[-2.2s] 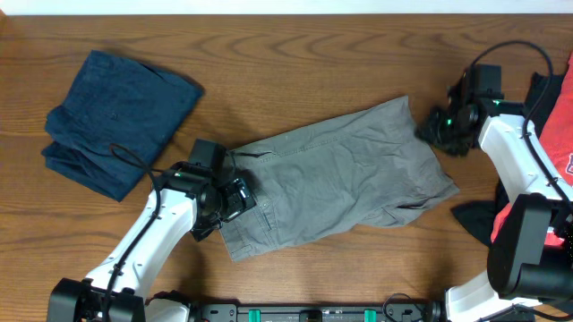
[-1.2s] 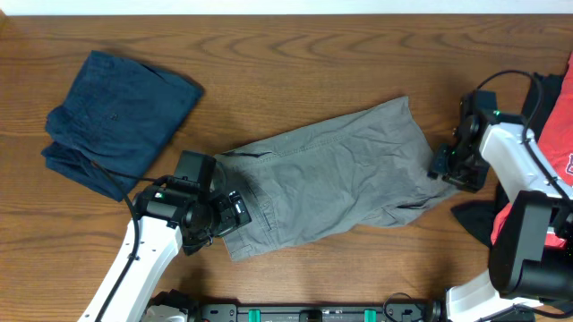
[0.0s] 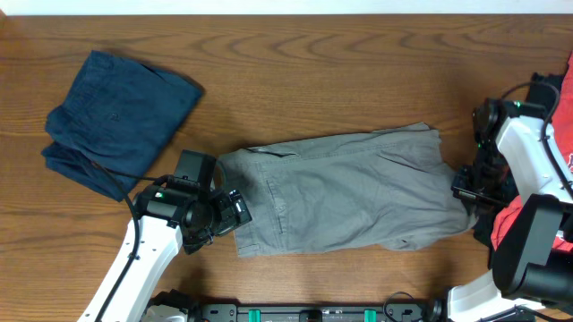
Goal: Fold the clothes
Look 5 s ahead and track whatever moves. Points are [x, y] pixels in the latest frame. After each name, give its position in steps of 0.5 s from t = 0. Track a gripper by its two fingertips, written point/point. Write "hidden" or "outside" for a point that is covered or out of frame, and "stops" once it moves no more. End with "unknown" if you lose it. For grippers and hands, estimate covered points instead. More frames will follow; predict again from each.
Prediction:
grey shorts: [351, 193] [351, 193] [353, 193] [360, 192] [343, 183] [322, 170] [301, 157] [290, 149] [297, 148] [314, 147] [331, 151]
robot's left gripper: [210, 235]/[248, 216] [212, 228]/[250, 210] [224, 212]/[261, 203] [257, 201]/[261, 200] [240, 167]/[241, 167] [233, 141]/[234, 140] [228, 124]/[229, 124] [228, 124]/[229, 124] [231, 125]/[232, 124] [296, 111]/[298, 111] [342, 132]/[343, 132]
robot's right gripper: [471, 214]/[477, 216] [464, 177]/[480, 185] [382, 158]/[398, 160] [362, 163]/[377, 164] [338, 168]/[341, 167] [308, 190]/[310, 189] [273, 185]/[274, 185] [328, 160]/[332, 160] [374, 185]/[377, 185] [369, 176]/[370, 176] [368, 176]/[370, 176]

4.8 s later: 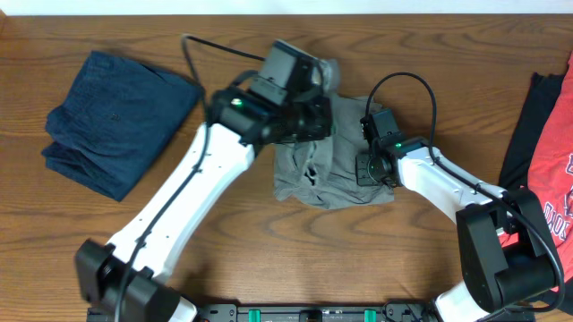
grey shorts: [329, 148] [334, 156] [340, 159] [340, 160] [338, 160] [343, 155] [343, 154] [340, 157] [340, 164] stops
robot's left gripper: [330, 124]/[331, 123] [343, 120]/[360, 118] [273, 78]/[292, 72] [276, 128]/[294, 121] [293, 163]/[312, 161] [282, 200]/[301, 199] [266, 90]/[289, 87] [270, 120]/[290, 117] [264, 189]/[270, 188] [246, 161]/[277, 158] [275, 127]/[309, 135]
robot's right gripper: [368, 176]/[370, 176] [366, 179]/[371, 179] [411, 139]/[420, 141] [358, 178]/[364, 178] [376, 222]/[383, 223] [411, 166]/[421, 168] [390, 122]/[398, 124] [347, 116]/[351, 116] [362, 108]/[366, 108] [371, 123]/[387, 125] [390, 137]/[428, 142]

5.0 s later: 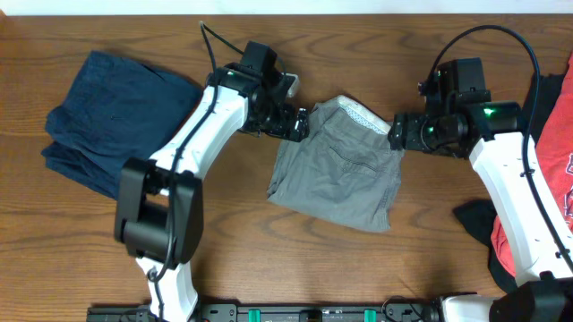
grey shorts: [339, 165] [342, 165] [357, 174] [252, 111] [162, 66] [130, 91] [121, 102] [121, 104] [117, 104] [114, 105] [111, 105]
robot's left gripper: [275, 127]/[309, 135] [305, 155]/[331, 156] [322, 162]/[323, 162] [277, 114]/[278, 114] [113, 66]/[115, 66] [76, 107]/[77, 106] [60, 135]/[97, 104] [51, 94]/[85, 61] [38, 133]/[63, 99] [28, 151]/[46, 113] [8, 153]/[17, 111]
robot's right gripper: [390, 137]/[428, 142] [391, 140]/[428, 145] [391, 142]/[428, 147] [391, 142]/[428, 148] [391, 143]/[428, 149] [392, 143]/[428, 149] [392, 144]/[428, 149] [392, 148]/[429, 153] [393, 155]/[430, 160] stops

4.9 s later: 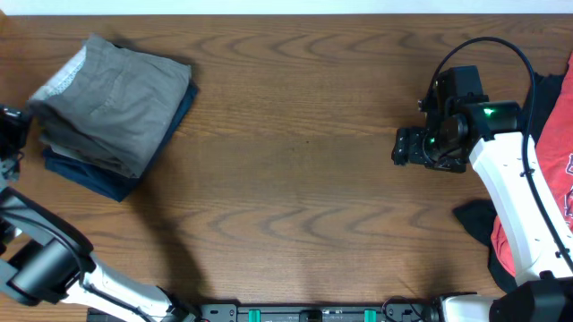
robot's left gripper: [14, 157]/[24, 116] [14, 105]/[25, 66] [166, 74]/[203, 57] [193, 167]/[238, 166] [189, 191]/[237, 192] [181, 178]/[233, 180] [177, 200]/[226, 202] stops
robot's right gripper: [394, 155]/[431, 160] [392, 151]/[431, 157] [386, 123]/[430, 130] [390, 166]/[435, 174] [393, 196]/[440, 206] [407, 180]/[455, 189] [406, 198]/[453, 208] [407, 202]/[454, 211] [430, 189]/[481, 193] [428, 174]/[480, 175] [420, 179]/[471, 179]

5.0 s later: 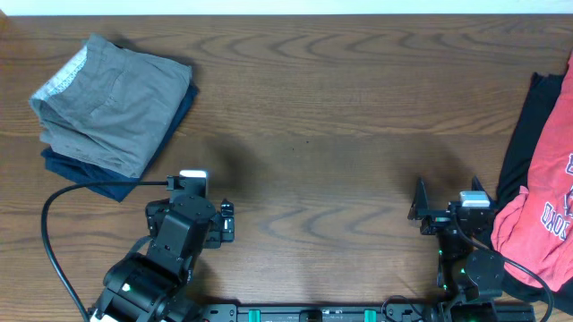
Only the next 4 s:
robot's left gripper: [177, 200]/[226, 202] [177, 200]/[226, 202] [176, 200]/[225, 202] [132, 212]/[179, 196] [140, 190]/[185, 179] [152, 183]/[199, 180] stops

